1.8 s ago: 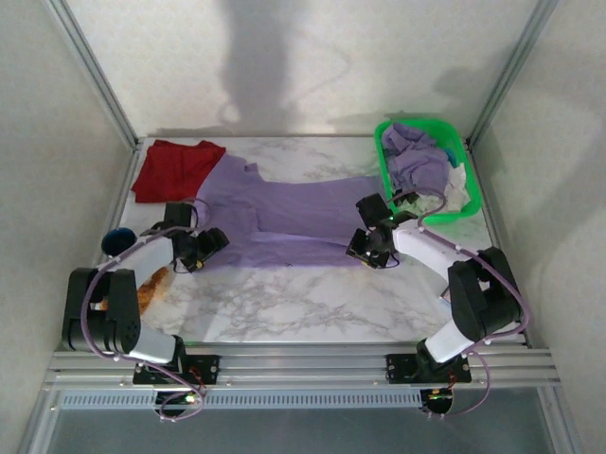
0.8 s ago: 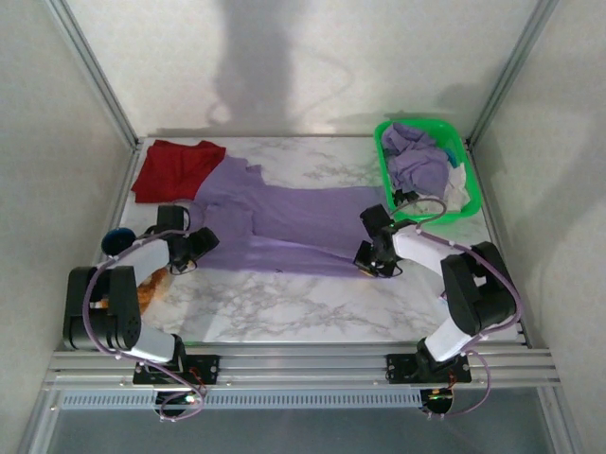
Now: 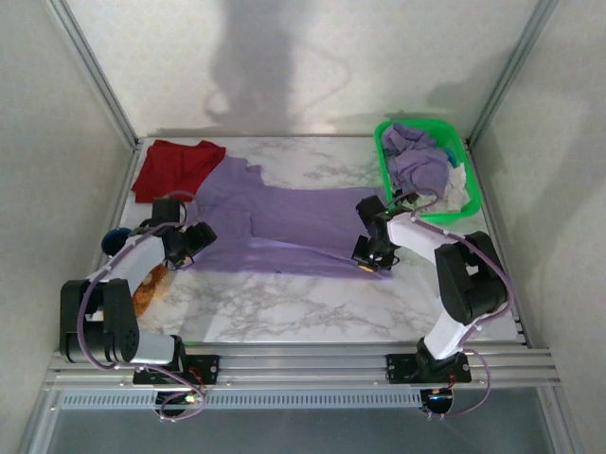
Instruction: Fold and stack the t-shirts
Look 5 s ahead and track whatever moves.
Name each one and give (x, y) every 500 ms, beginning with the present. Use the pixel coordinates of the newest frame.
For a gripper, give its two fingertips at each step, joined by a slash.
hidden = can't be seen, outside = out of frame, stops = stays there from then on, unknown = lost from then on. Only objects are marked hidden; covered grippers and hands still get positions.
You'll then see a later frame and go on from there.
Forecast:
robot's left gripper: (189, 255)/(209, 239) (189, 255)/(210, 239) (190, 255)/(210, 239) (190, 255)/(211, 239) (191, 256)/(212, 240) (191, 257)/(212, 241) (191, 259)/(212, 242) (195, 256)/(206, 248) (199, 258)/(199, 258) (201, 256)/(201, 256) (203, 272)/(203, 272)
robot's right gripper: (365, 267)/(365, 267) (371, 255)/(371, 255) (381, 256)/(388, 258) (382, 263)/(389, 265) (383, 264)/(383, 264) (382, 252)/(382, 252) (384, 235)/(388, 235) (382, 249)/(382, 249) (370, 262)/(371, 262) (372, 272)/(372, 272) (379, 287)/(379, 287)

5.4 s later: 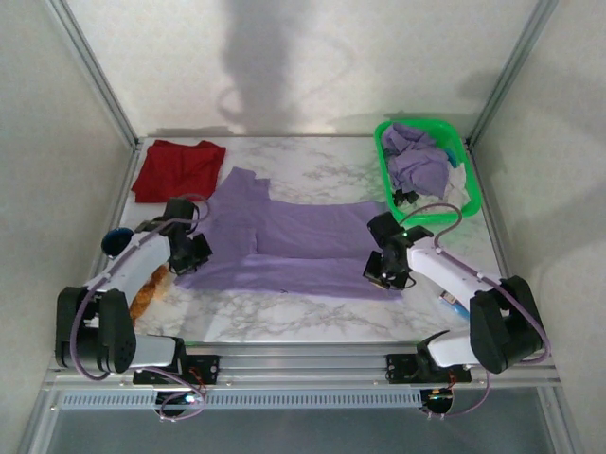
purple t-shirt: (285, 243) (284, 243) (283, 245) (279, 259) (286, 264) stops
robot's left gripper: (201, 261)/(201, 261) (227, 243)/(227, 243) (225, 250)/(226, 250) (221, 267)/(221, 267) (220, 256)/(223, 254) (217, 193)/(230, 188) (227, 176)/(239, 172) (227, 180)/(236, 178) (231, 187)/(236, 186) (231, 192)/(231, 192) (224, 196)/(224, 196)
robot's right gripper: (377, 283)/(377, 283) (357, 266)/(357, 266) (349, 271)/(349, 271) (347, 290)/(347, 290) (354, 287)/(360, 289) (356, 268)/(365, 271) (361, 258)/(370, 261) (363, 260)/(371, 263) (363, 260)/(372, 263) (372, 253)/(381, 256) (384, 233)/(390, 235)

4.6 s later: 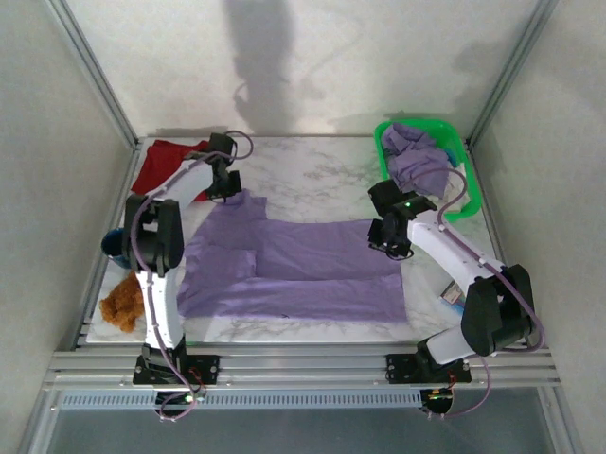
purple t-shirt: (286, 265) (287, 266) (289, 270) (289, 270) (287, 267) (273, 265) stops
robot's left gripper: (229, 192)/(229, 192) (222, 202)/(222, 202) (217, 220)/(217, 220) (221, 221)/(221, 221) (216, 198)/(216, 198) (215, 197)/(215, 197) (210, 194)/(210, 194) stops
robot's right gripper: (378, 246)/(386, 249) (383, 232)/(389, 234) (375, 223)/(382, 226) (348, 247)/(348, 248) (293, 266)/(294, 266) (263, 271)/(264, 271) (294, 231)/(302, 233) (360, 217)/(369, 218) (370, 208)/(377, 209) (370, 213)/(376, 214) (372, 216)/(379, 218)

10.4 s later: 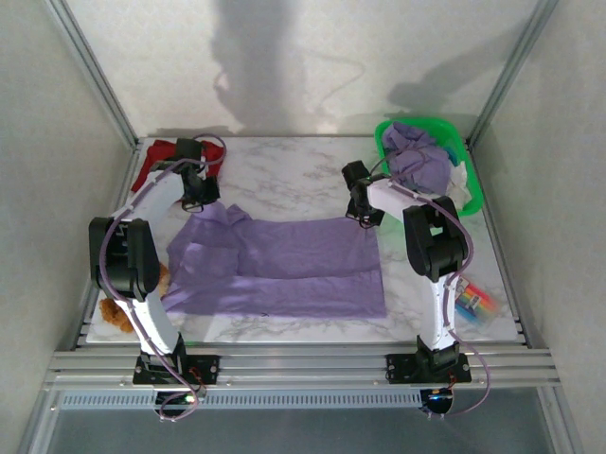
purple t-shirt: (273, 264) (271, 265) (272, 269) (273, 277) (273, 281) stops
robot's left gripper: (211, 199)/(211, 199) (199, 189)/(199, 189) (187, 208)/(187, 208) (181, 233)/(181, 233) (177, 244)/(177, 244) (171, 249)/(171, 249) (170, 270)/(175, 268) (184, 266)/(195, 261) (217, 254)/(231, 249) (219, 258)/(226, 256) (222, 261)/(222, 261)
robot's right gripper: (367, 219)/(367, 219) (373, 225)/(373, 225) (372, 235)/(372, 235) (374, 252)/(375, 252) (375, 261)/(376, 261) (381, 269)/(381, 269) (377, 272)/(387, 274) (376, 262)/(388, 264) (370, 261)/(381, 263) stops

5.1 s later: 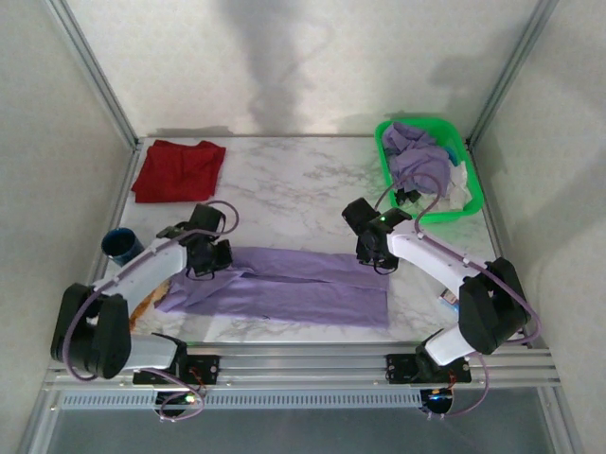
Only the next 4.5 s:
purple t-shirt: (274, 285) (274, 285) (274, 285) (274, 285) (274, 285) (274, 285) (274, 285) (302, 267) (312, 261) (312, 261)
robot's left gripper: (224, 263)/(224, 263) (241, 292)/(243, 291) (244, 272)/(248, 270) (235, 279)/(235, 279) (240, 291)/(240, 291) (221, 267)/(221, 267) (223, 274)/(223, 274) (250, 242)/(250, 242) (279, 194)/(279, 194) (258, 223)/(259, 223)
robot's right gripper: (371, 258)/(383, 260) (369, 261)/(380, 263) (368, 263)/(379, 265) (368, 263)/(379, 264) (365, 262)/(376, 263) (357, 267)/(358, 267) (356, 282)/(356, 282) (372, 285)/(372, 285) (371, 296)/(371, 297) (369, 296)/(369, 297)

